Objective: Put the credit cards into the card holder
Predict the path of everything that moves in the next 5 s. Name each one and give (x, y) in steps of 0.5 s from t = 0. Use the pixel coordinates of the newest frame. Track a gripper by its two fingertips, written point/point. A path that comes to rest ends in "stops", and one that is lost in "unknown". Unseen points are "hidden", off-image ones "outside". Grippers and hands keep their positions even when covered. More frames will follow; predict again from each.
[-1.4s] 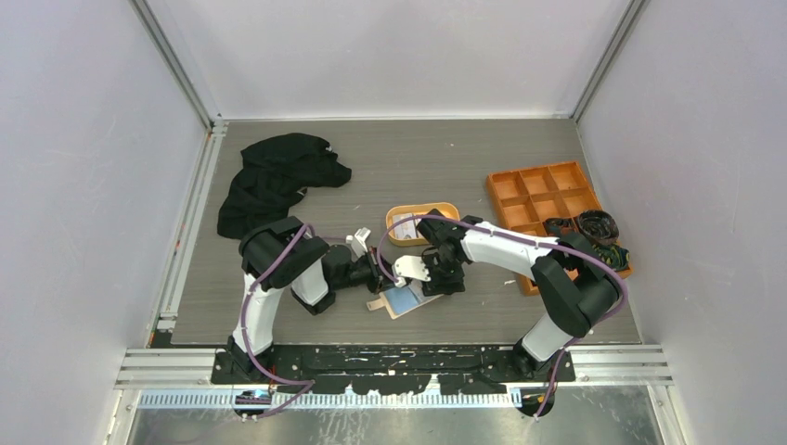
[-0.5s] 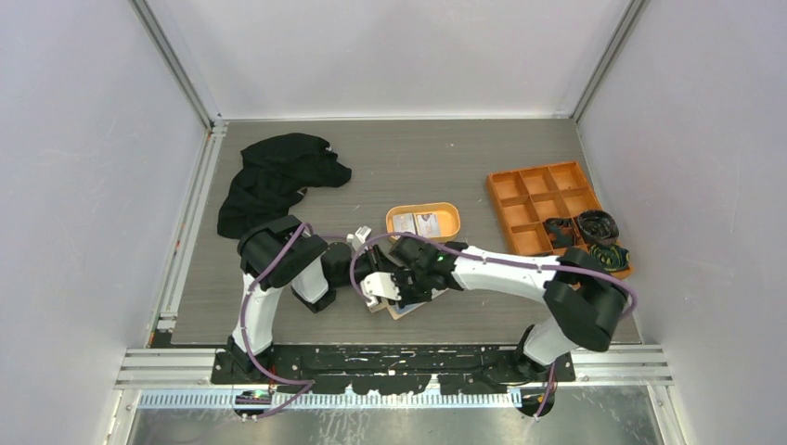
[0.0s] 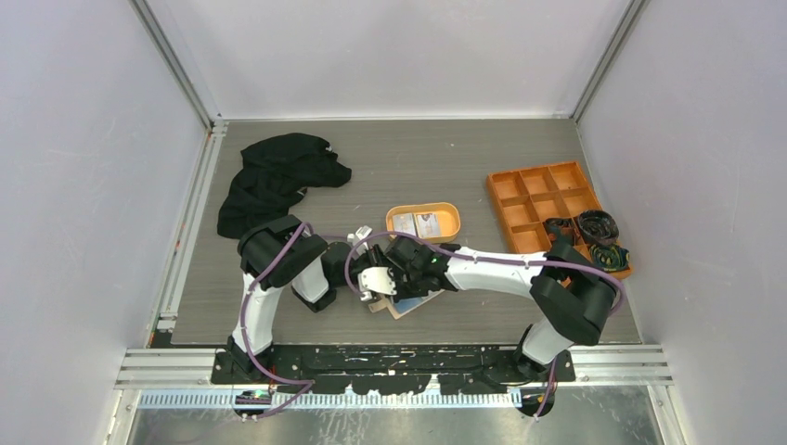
robot's left gripper: (411, 278)/(412, 276) (411, 276)/(413, 272) (395, 269)/(400, 267) (348, 291)/(367, 291) (349, 315)/(367, 314) (363, 303)/(377, 301) (382, 294)/(383, 294) (424, 272)/(425, 272) (424, 276)/(427, 276) (422, 262)/(438, 258) (374, 274)/(393, 270)
robot's right gripper: (407, 287)/(407, 287) (420, 283)/(420, 280) (431, 270)/(432, 264) (439, 275)/(442, 268) (442, 280)/(444, 273) (441, 281)/(443, 275) (437, 285)/(439, 280) (425, 283)/(428, 279) (445, 255)/(448, 250) (438, 305)/(434, 293) (429, 295)/(427, 287)

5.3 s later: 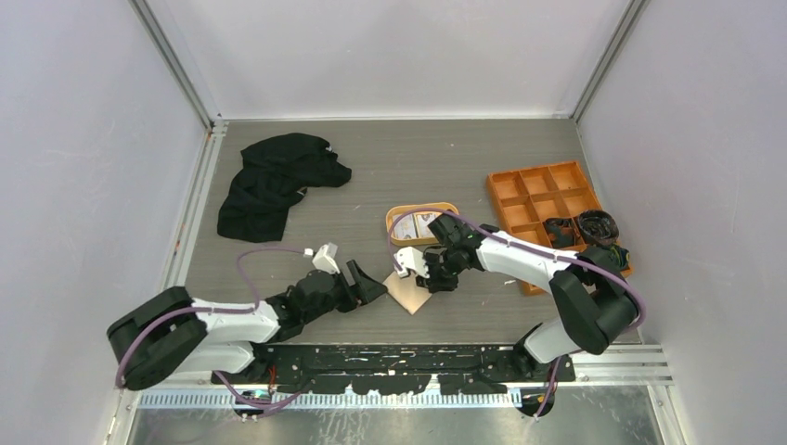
beige card holder: (407, 291) (413, 289) (418, 291) (418, 285) (413, 285) (413, 296) (420, 306) (426, 313) stops
robot's left gripper: (367, 294)/(386, 287) (400, 281)/(409, 273) (410, 280)/(412, 279) (402, 278)/(404, 279) (414, 282)/(416, 285) (425, 293)/(423, 303) (422, 295)/(431, 326) (402, 302)/(411, 315) (421, 312)/(423, 315) stops
robot's right gripper: (430, 291)/(429, 285) (432, 293)/(431, 287) (432, 292)/(431, 287) (442, 256)/(444, 247) (463, 233)/(469, 226) (463, 233)/(469, 227) (462, 237)/(467, 232) (450, 257)/(455, 246) (430, 285)/(434, 275) stops

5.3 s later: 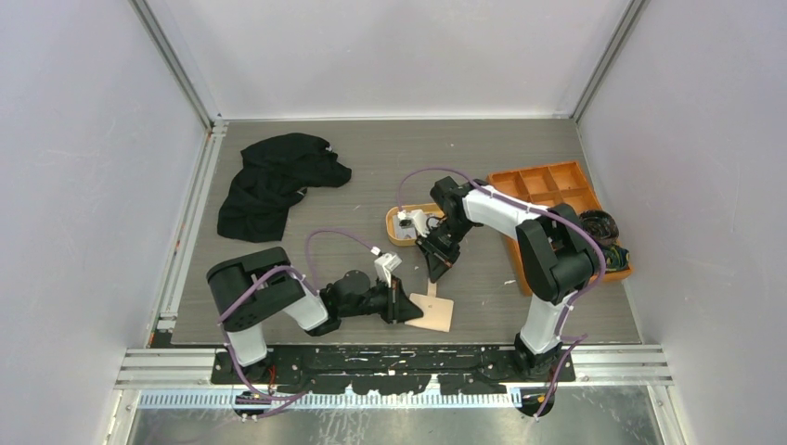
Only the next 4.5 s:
robot's left gripper: (422, 311)/(423, 311) (425, 306)/(426, 306) (426, 305)/(426, 305) (426, 305)/(426, 305) (426, 305)/(426, 305) (426, 305)/(426, 305) (426, 305)/(426, 305) (426, 305)/(426, 305) (423, 304)/(425, 304) (399, 273)/(412, 279)
robot's right gripper: (432, 280)/(432, 280) (439, 286)/(439, 286) (439, 300)/(439, 300) (436, 298)/(436, 298) (436, 301)/(436, 301) (436, 303)/(436, 303) (436, 304)/(436, 304) (436, 305)/(436, 305) (444, 311)/(437, 286) (460, 234)/(489, 208)

